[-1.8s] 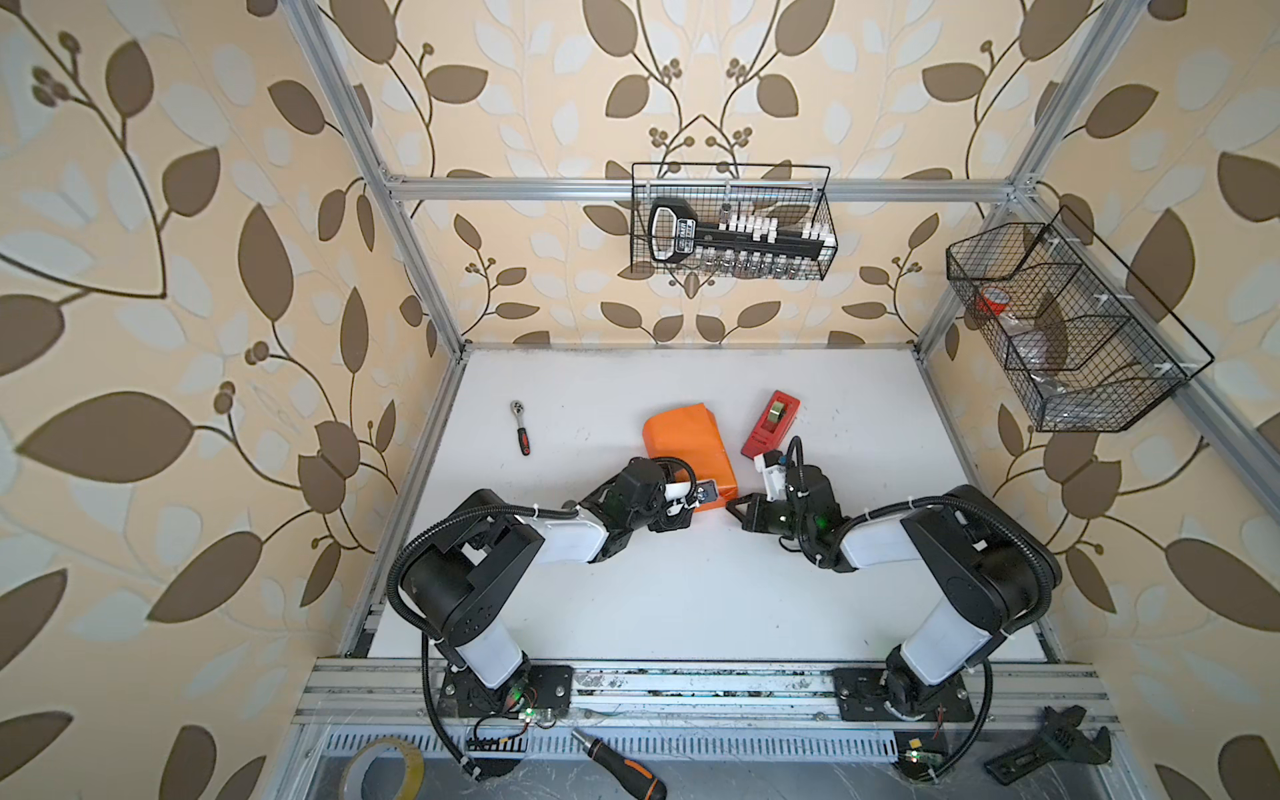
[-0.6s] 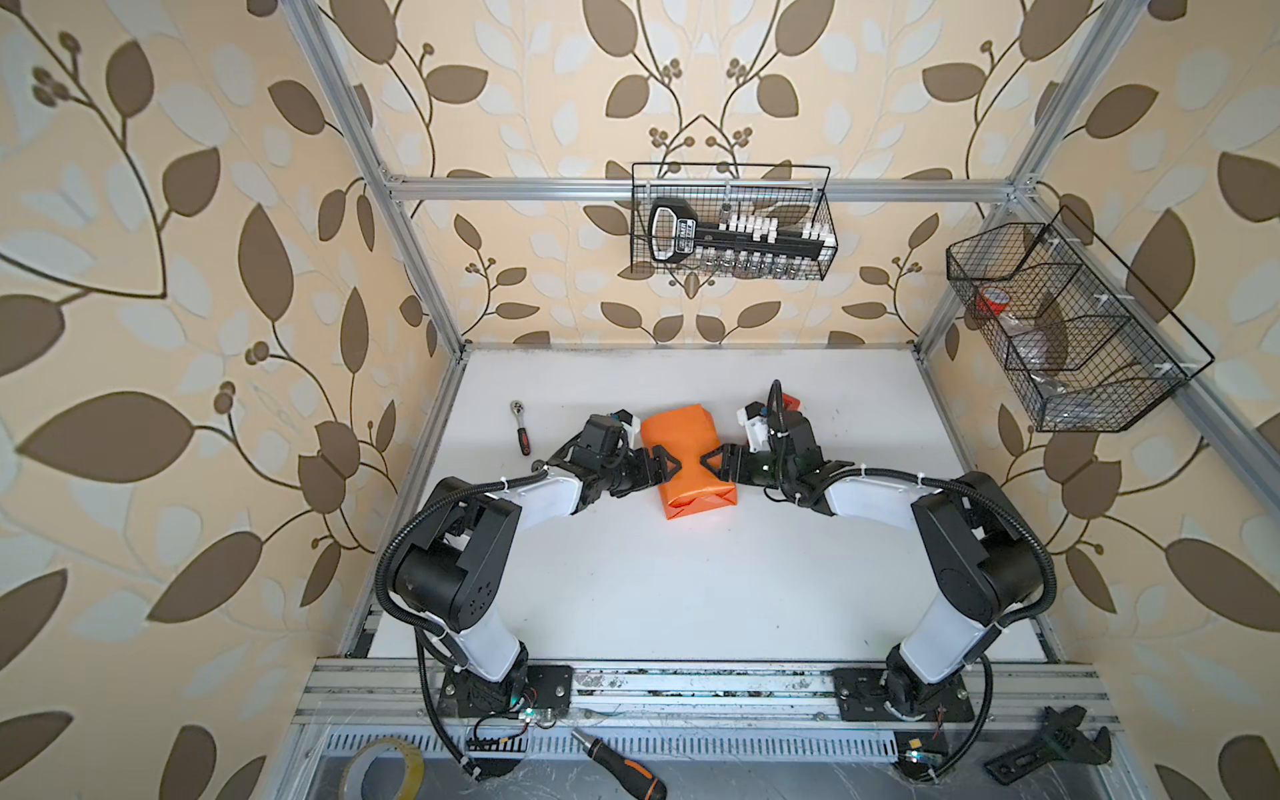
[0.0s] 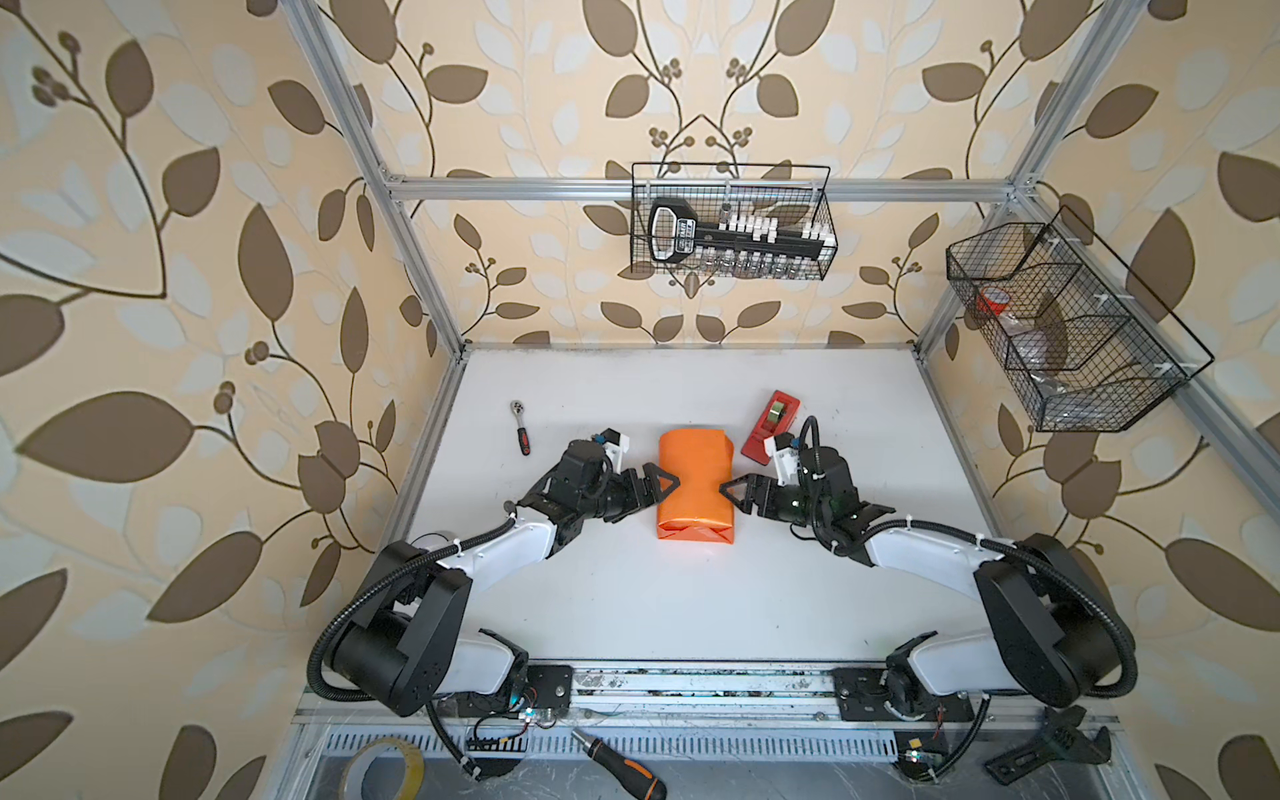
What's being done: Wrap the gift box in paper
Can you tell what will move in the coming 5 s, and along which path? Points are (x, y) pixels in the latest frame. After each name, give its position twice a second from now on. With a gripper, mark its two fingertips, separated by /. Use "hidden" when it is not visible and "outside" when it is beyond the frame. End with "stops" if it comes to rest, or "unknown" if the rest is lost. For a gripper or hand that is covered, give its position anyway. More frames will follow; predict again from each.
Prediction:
gift box in orange paper: (696, 484) (696, 484) (695, 473) (696, 466) (696, 464) (695, 463) (692, 468) (687, 468) stops
left gripper: (680, 482)/(662, 494) (690, 460)/(666, 476) (692, 442)/(666, 463) (690, 434)/(665, 454) (689, 433)/(665, 452) (694, 439)/(669, 457) (693, 458)/(668, 478) (683, 474)/(662, 497) (683, 468)/(664, 489) (683, 463)/(664, 484) (679, 456)/(662, 476)
right gripper: (720, 488)/(736, 504) (702, 466)/(728, 480) (703, 450)/(727, 468) (704, 435)/(729, 456) (706, 436)/(729, 459) (707, 451)/(728, 473) (703, 461)/(725, 484) (696, 461)/(720, 484) stops

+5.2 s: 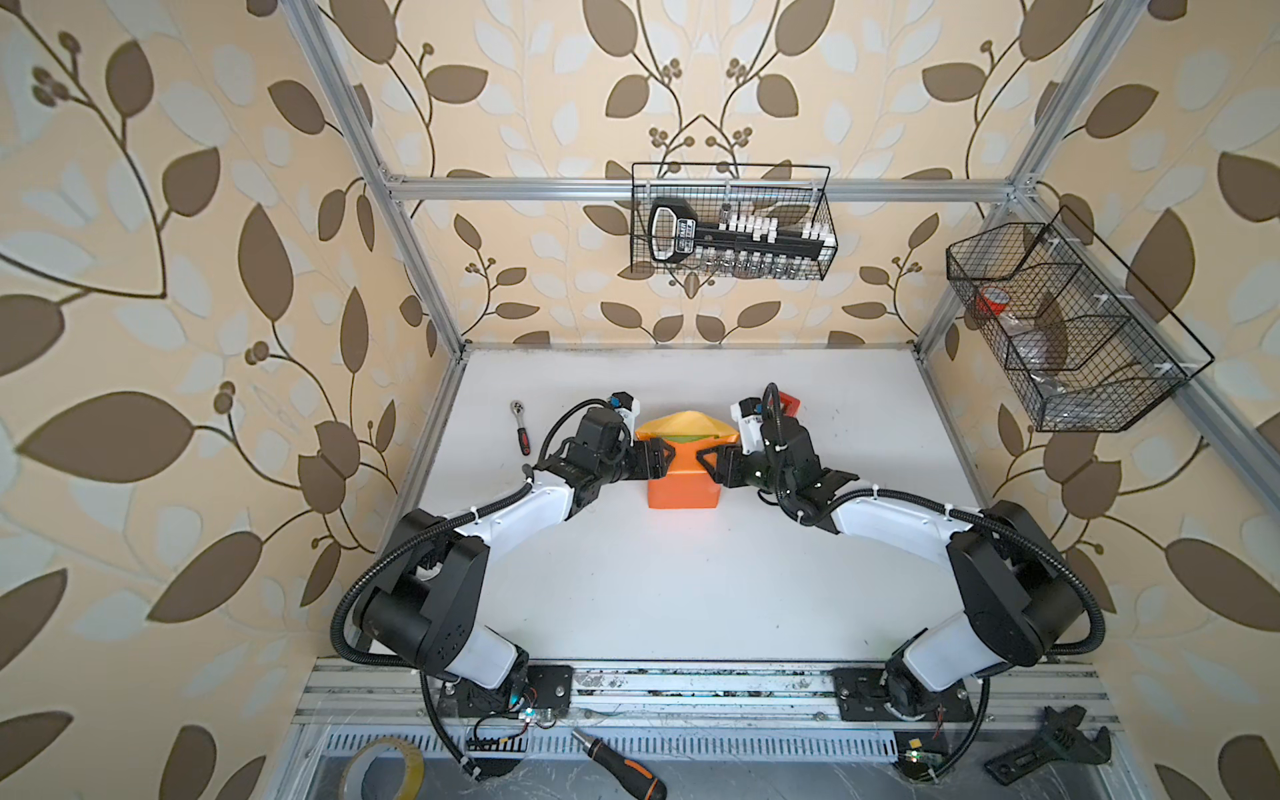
right gripper: (696, 452)/(718, 476) (702, 448)/(719, 472) (709, 445)/(721, 469) (714, 441)/(721, 466) (714, 438)/(720, 466) (715, 435)/(724, 462) (727, 427)/(741, 447) (730, 438)/(736, 444) (717, 436)/(723, 444) (707, 436)/(713, 444) (700, 436)/(706, 444)

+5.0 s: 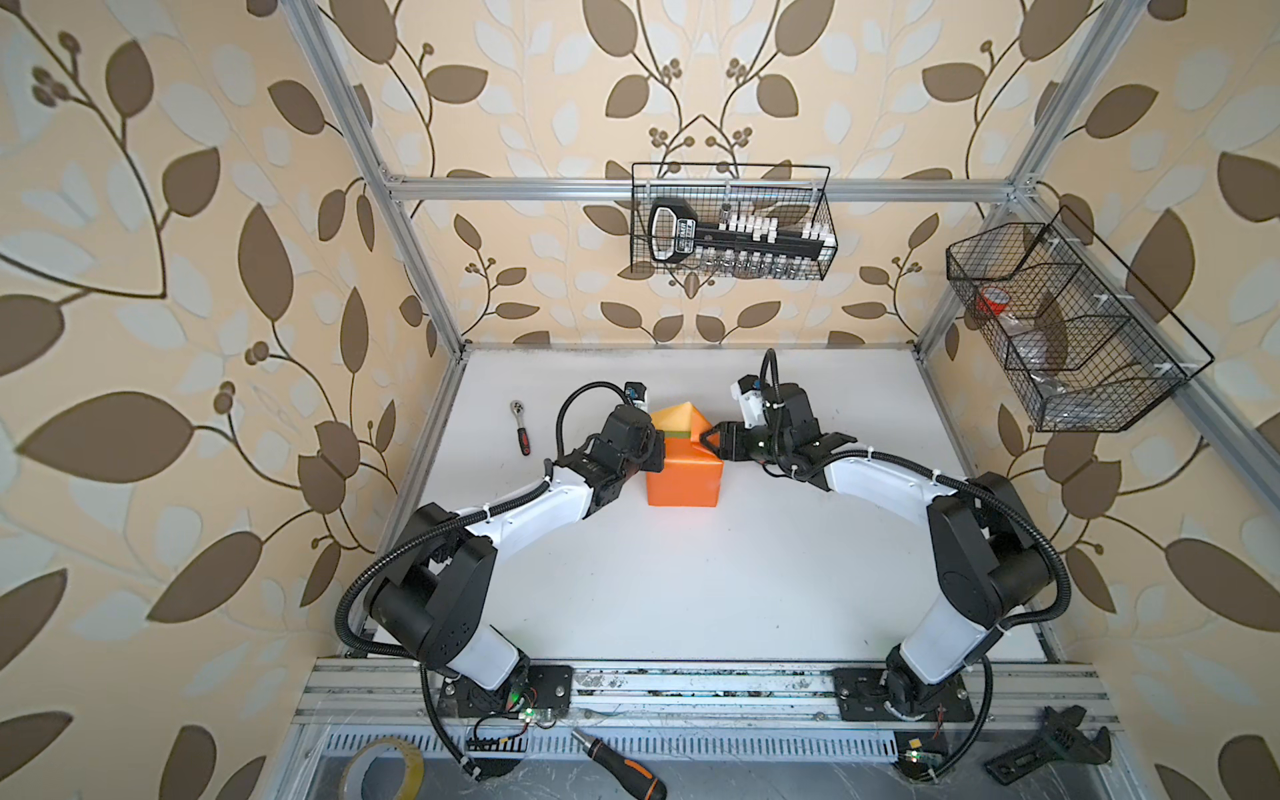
left gripper: (666, 444)/(662, 464) (654, 433)/(650, 456) (634, 432)/(630, 444) (655, 436)/(653, 444) (665, 434)/(661, 442) (675, 436)/(671, 442) (683, 438)/(679, 442) (682, 436)/(678, 440) (684, 430)/(680, 434) (684, 435)/(680, 439) (688, 445)/(684, 449)

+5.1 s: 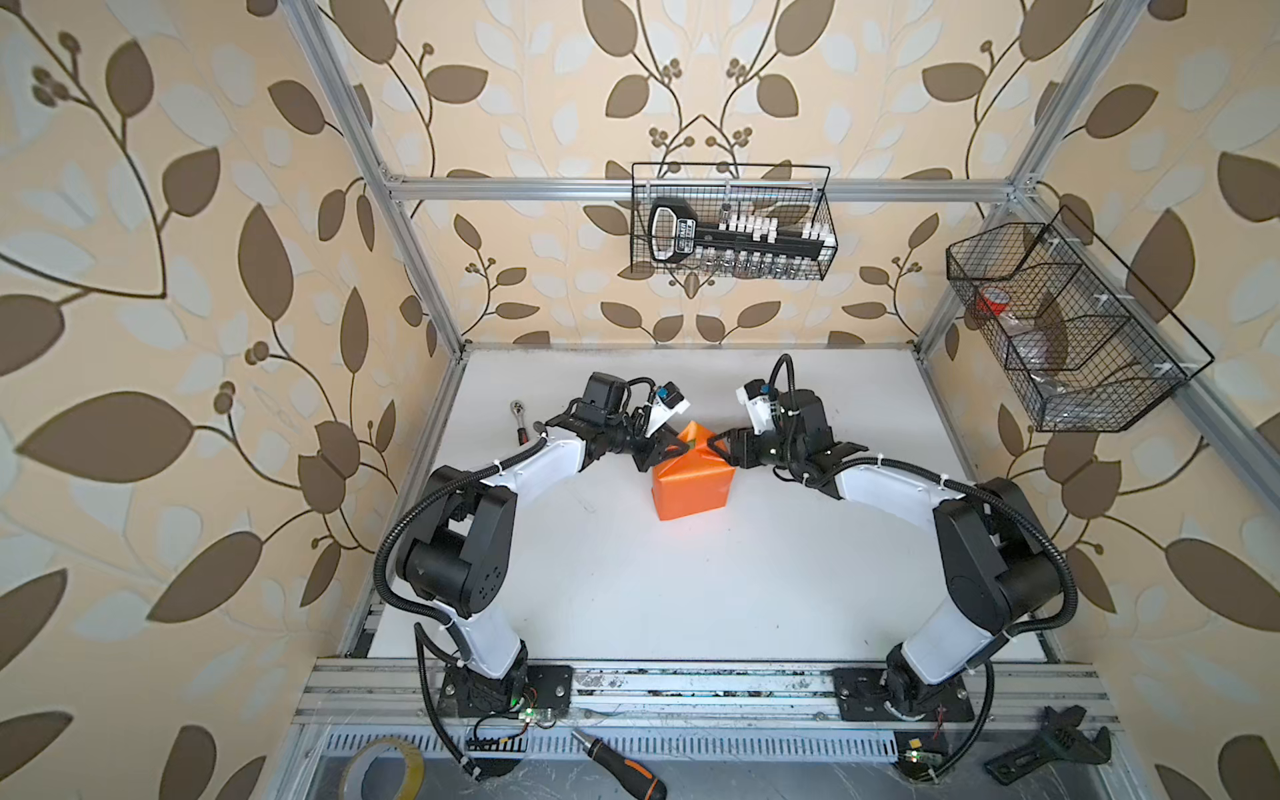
left gripper: (690, 448)/(686, 452) (696, 433)/(692, 437) (697, 440)/(693, 444) (698, 450)/(694, 454) (699, 458)/(697, 465) (695, 458)/(701, 473) (693, 457)/(699, 475) (696, 455)/(677, 469) stops
right gripper: (708, 442)/(714, 448) (706, 442)/(712, 448) (705, 442)/(711, 449) (704, 442)/(710, 450) (706, 442)/(715, 452) (711, 439)/(728, 457) (696, 445)/(720, 466) (700, 454)/(722, 476) (705, 451)/(726, 473) (741, 432)/(756, 450) (771, 417)/(781, 431)

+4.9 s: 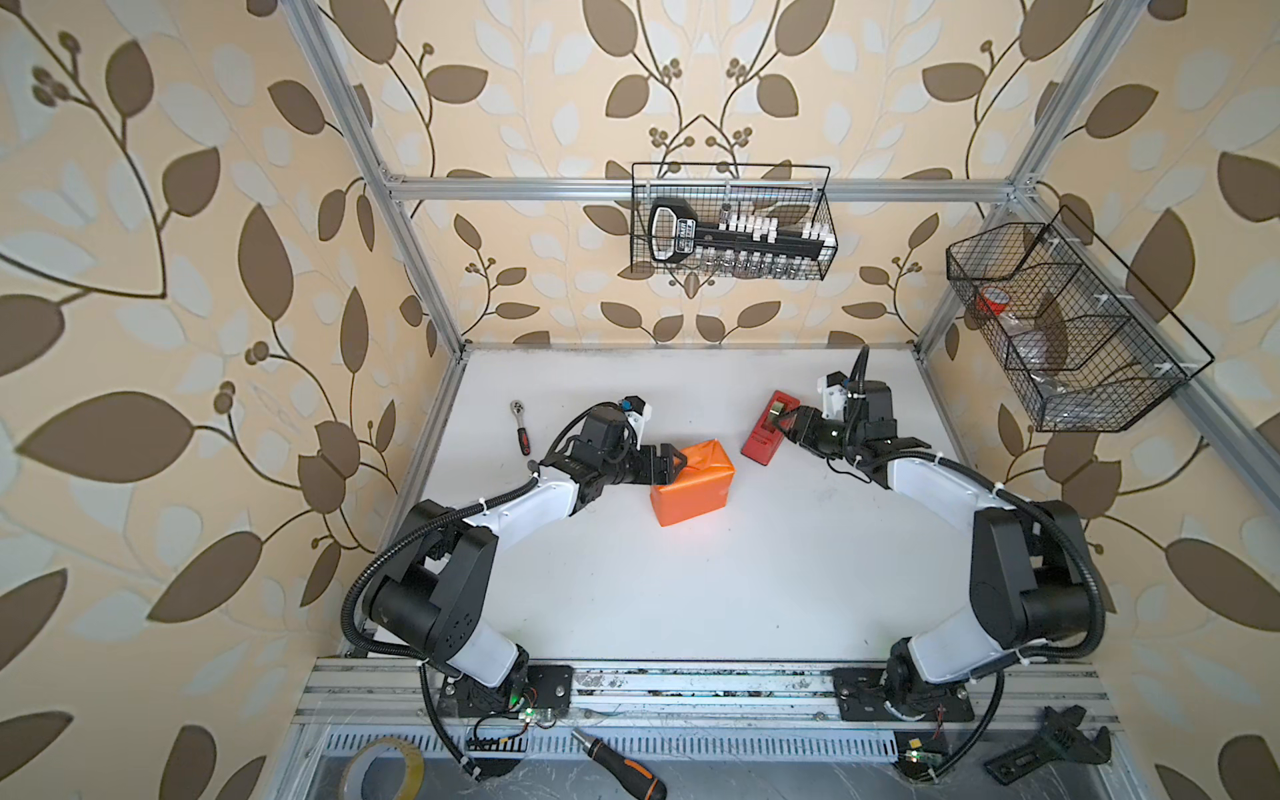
right gripper: (772, 416)/(782, 430) (766, 423)/(776, 436) (762, 428)/(772, 440) (762, 427)/(772, 440) (760, 420)/(773, 436) (757, 425)/(770, 442) (753, 440)/(764, 453) (750, 449)/(759, 459) (751, 451)/(757, 457) (757, 454)/(761, 458) (768, 458)/(772, 462)

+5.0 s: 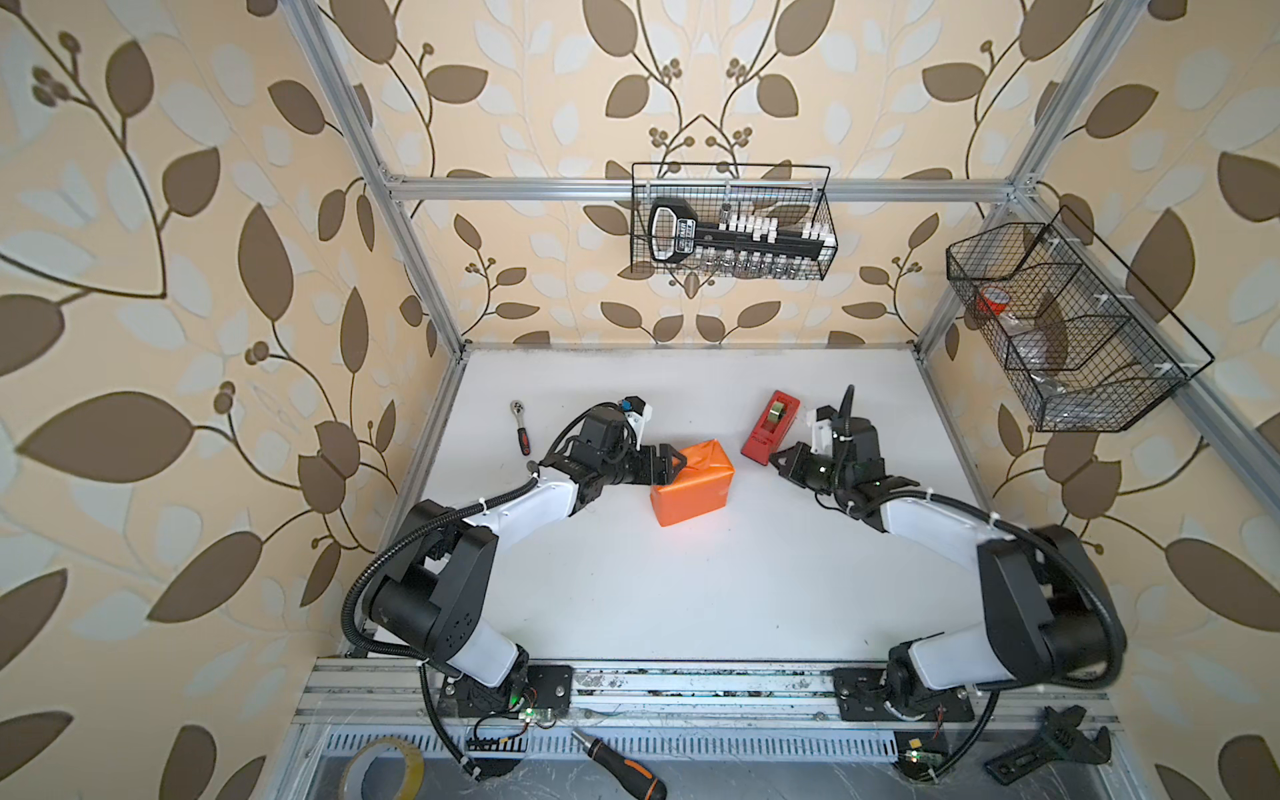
right gripper: (768, 458)/(772, 462) (708, 448)/(712, 452) (692, 458)/(696, 462) (692, 463)/(696, 467) (692, 468)/(696, 472) (692, 468)/(696, 472) (689, 466)/(696, 474) (689, 461)/(701, 471) (700, 450)/(708, 458) (690, 454)/(696, 460) (690, 460)/(696, 466)

